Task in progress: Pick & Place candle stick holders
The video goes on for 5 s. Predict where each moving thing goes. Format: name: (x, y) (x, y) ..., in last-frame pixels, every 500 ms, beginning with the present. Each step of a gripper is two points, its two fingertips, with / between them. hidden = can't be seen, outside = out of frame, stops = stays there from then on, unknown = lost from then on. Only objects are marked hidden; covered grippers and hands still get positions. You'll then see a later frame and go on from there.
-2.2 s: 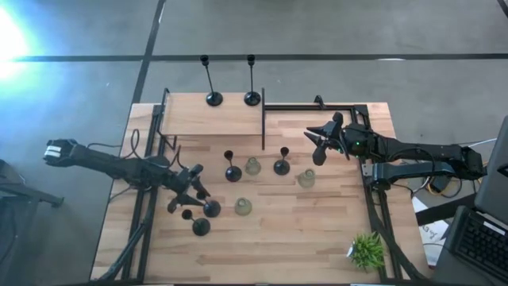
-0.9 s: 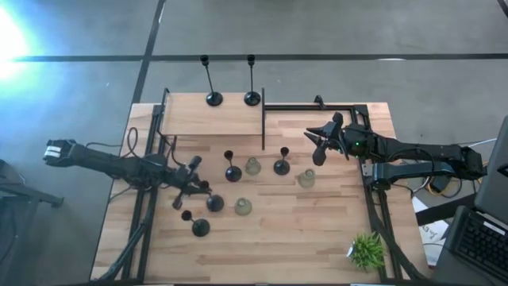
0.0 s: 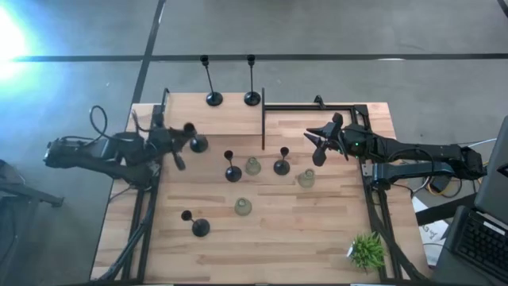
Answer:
black metal candlestick holder: (195, 138) (190, 115) (184, 92) (180, 85) (177, 83) (177, 83) (176, 84) stops
robot's left gripper: (196, 130)/(196, 131) (177, 97)/(178, 98) (183, 80)/(183, 80) (177, 72)/(178, 73) (173, 69)/(174, 69) stops

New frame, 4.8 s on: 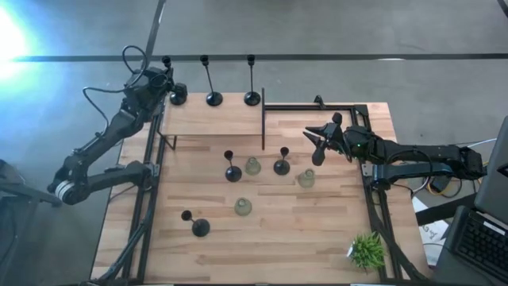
robot's left gripper: (171, 69)/(172, 69) (170, 69)/(172, 70) (171, 70)/(172, 70) (172, 70)/(172, 71) (171, 70)/(173, 71) (171, 71)/(173, 72) (171, 72)/(173, 73) (169, 72)/(176, 75) (168, 74)/(176, 77) (169, 77)/(177, 81) (176, 97)/(180, 103)

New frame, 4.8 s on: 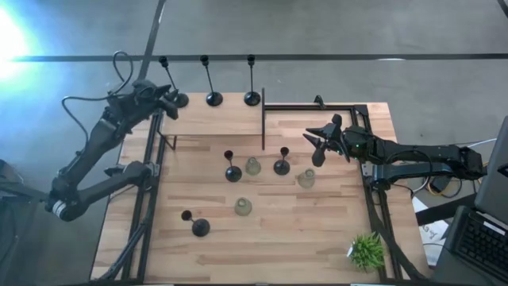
robot's left gripper: (171, 87)/(177, 91) (174, 116)/(176, 122) (180, 138)/(180, 144) (184, 145)/(183, 152) (193, 153)/(192, 160) (209, 162)/(208, 169) (214, 164)/(213, 171) (200, 188)/(197, 194) (190, 212)/(187, 216) (192, 213)/(188, 218) (194, 218)/(189, 222)

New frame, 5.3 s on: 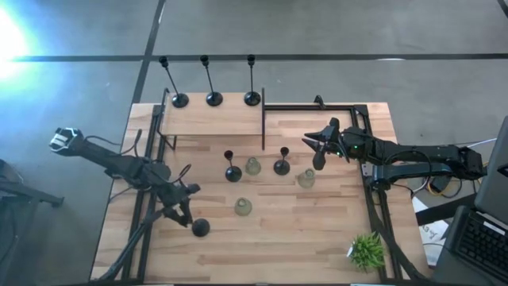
black metal candlestick holder: (196, 223) (198, 225) (207, 213) (208, 195) (206, 173) (204, 149) (201, 124) (198, 113) (197, 106) (197, 106) (190, 110)
robot's left gripper: (192, 223)/(187, 227) (197, 222)/(195, 224) (208, 206)/(207, 207) (210, 185)/(210, 186) (203, 156)/(203, 157) (196, 130)/(196, 131) (199, 116)/(200, 117) (200, 103)/(201, 104) (197, 98)/(198, 98) (196, 96)/(197, 97) (188, 99)/(189, 100)

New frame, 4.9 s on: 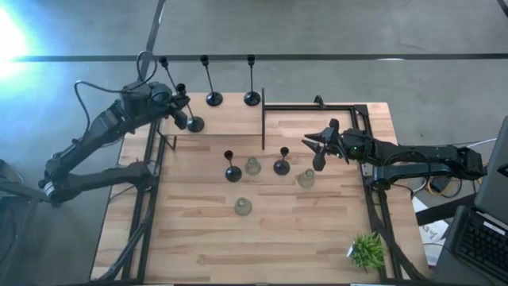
black metal candlestick holder: (190, 110) (190, 110) (191, 118) (194, 140) (197, 159) (200, 167) (203, 188) (203, 215) (204, 231) (206, 241) (206, 240)
robot's left gripper: (188, 99)/(189, 99) (189, 99)/(190, 100) (190, 103)/(190, 104) (192, 131)/(192, 132) (199, 149)/(199, 150) (201, 154)/(201, 155) (206, 181)/(205, 181) (204, 212)/(203, 213) (209, 232)/(209, 233) (208, 242)/(207, 243) (205, 242)/(204, 243)

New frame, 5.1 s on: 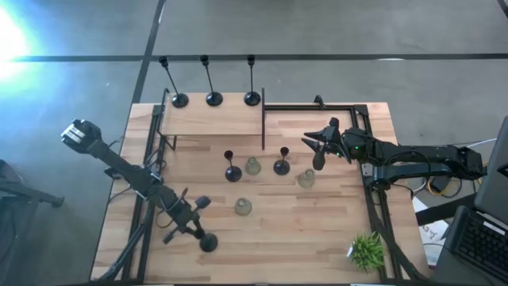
black metal candlestick holder: (206, 239) (206, 238) (205, 238) (203, 233) (197, 231) (195, 230) (194, 231) stops
robot's left gripper: (206, 240)/(205, 242) (209, 235)/(207, 238) (207, 230)/(200, 238) (202, 216)/(195, 225) (202, 218)/(195, 228) (203, 220)/(196, 230) (198, 221)/(191, 230) (190, 221)/(181, 230) (198, 155)/(202, 171) (204, 155)/(208, 171) (211, 164)/(213, 179)

